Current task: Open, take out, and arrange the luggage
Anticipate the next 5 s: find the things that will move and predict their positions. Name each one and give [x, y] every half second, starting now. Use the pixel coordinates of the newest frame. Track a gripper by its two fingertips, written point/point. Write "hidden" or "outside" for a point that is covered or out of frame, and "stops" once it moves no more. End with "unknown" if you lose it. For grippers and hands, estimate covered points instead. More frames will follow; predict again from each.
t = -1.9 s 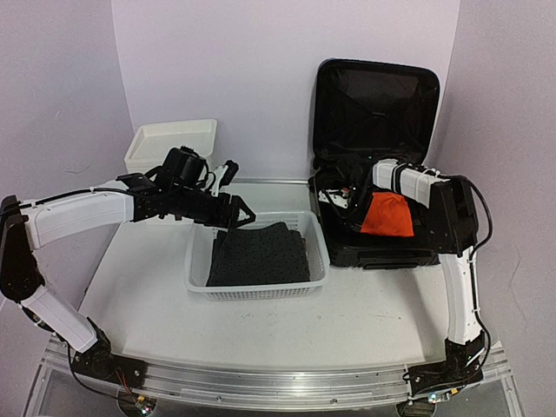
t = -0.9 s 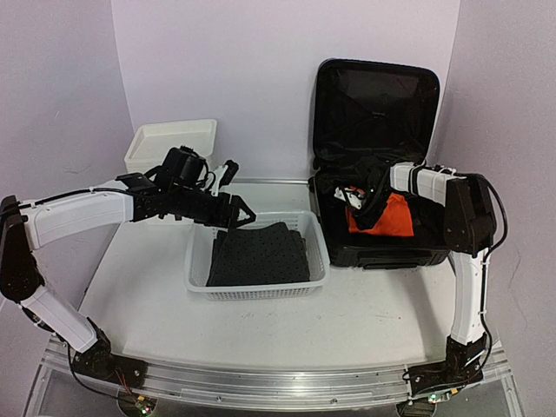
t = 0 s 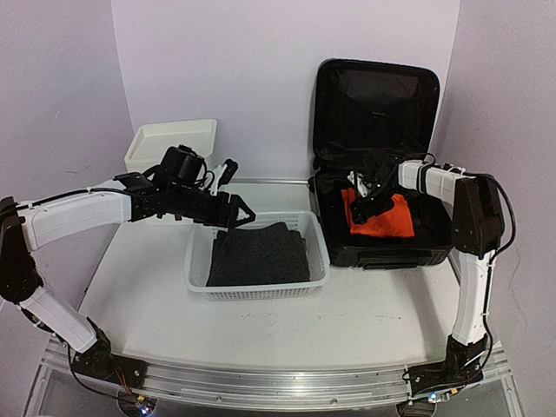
orange folded shirt: [380, 214] [380, 214] [380, 214] [380, 214] [379, 214] [377, 215] [378, 212] [375, 200] [366, 178] [369, 175] [366, 185]
robot's left gripper: [236, 216]/[254, 217] [235, 218]/[253, 218] [234, 216]/[251, 217] [232, 216]/[249, 216] [231, 217]/[248, 217] [231, 217]/[248, 217] [231, 217]/[249, 217] [232, 219]/[250, 218] [238, 219]/[255, 218] [299, 194]/[317, 191] [344, 190]/[376, 195]
robot's right gripper: [356, 221]/[374, 212] [344, 201]/[369, 198] [340, 198]/[359, 195] [344, 200]/[356, 198] [347, 198]/[350, 197] [346, 199]/[346, 199] [354, 191]/[354, 191] [359, 172]/[359, 172] [370, 144]/[370, 144] [381, 128]/[381, 129] [378, 140]/[378, 141]

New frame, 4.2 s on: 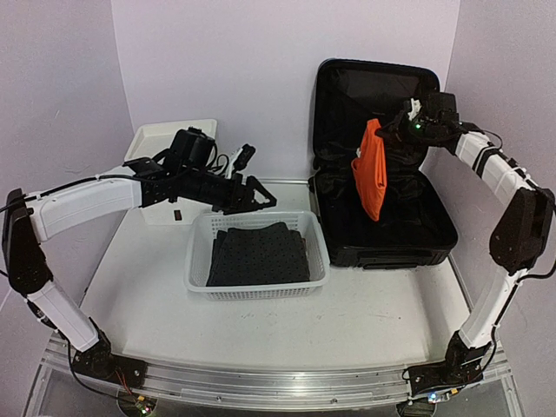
orange folded shirt: [371, 170] [368, 180] [365, 189] [368, 192] [367, 201] [347, 217] [324, 232] [302, 242] [278, 249] [267, 252] [260, 253]
robot's left gripper: [260, 206]/[275, 203] [329, 187]/[353, 184] [354, 205]/[389, 215] [352, 213]/[377, 221] [370, 225]/[376, 227] [350, 251]/[352, 251] [310, 249]/[312, 250] [269, 254]/[271, 254] [241, 266]/[243, 266] [227, 275]/[229, 275] [219, 277]/[221, 277]
robot's right gripper: [376, 133]/[377, 133] [379, 134]/[379, 134] [376, 145]/[376, 145] [377, 150]/[377, 151] [376, 157]/[376, 157] [353, 181]/[353, 181] [316, 184]/[316, 185] [281, 197]/[281, 197] [254, 212]/[254, 212] [236, 221]/[236, 221] [228, 224]/[228, 224]

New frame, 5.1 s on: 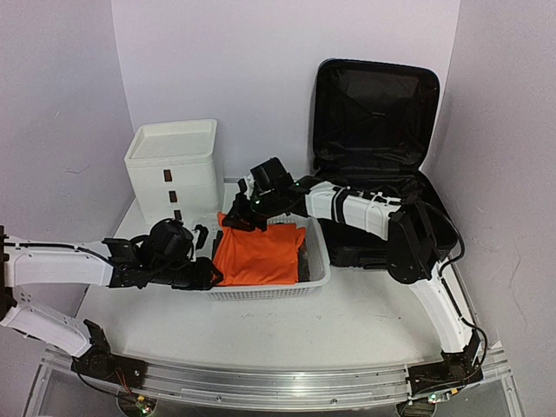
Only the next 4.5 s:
orange folded shirt: [258, 254] [256, 255] [256, 255] [256, 255] [233, 255] [200, 257] [167, 258] [155, 268] stops
white plastic basket: [257, 255] [257, 255] [257, 255] [257, 255] [233, 256] [200, 256] [167, 256] [155, 267] stops
dark dotted folded garment: [259, 256] [259, 256] [259, 256] [259, 256] [236, 258] [205, 261] [173, 263] [162, 273] stops
robot's left gripper: [214, 278]/[222, 277] [192, 259]/[213, 262] [239, 238]/[252, 237] [214, 259]/[230, 258] [175, 249]/[196, 248] [160, 256]/[164, 257] [103, 243]/[108, 245] [84, 246]/[99, 258] [82, 168]/[116, 163] [31, 68]/[62, 68]
robot's right gripper: [224, 224]/[228, 225] [249, 199]/[277, 208] [265, 219]/[283, 230] [286, 237]/[302, 248] [325, 237]/[353, 239] [338, 246]/[365, 242] [344, 254]/[370, 244] [350, 250]/[374, 237] [402, 227]/[433, 227] [478, 153]/[508, 152]

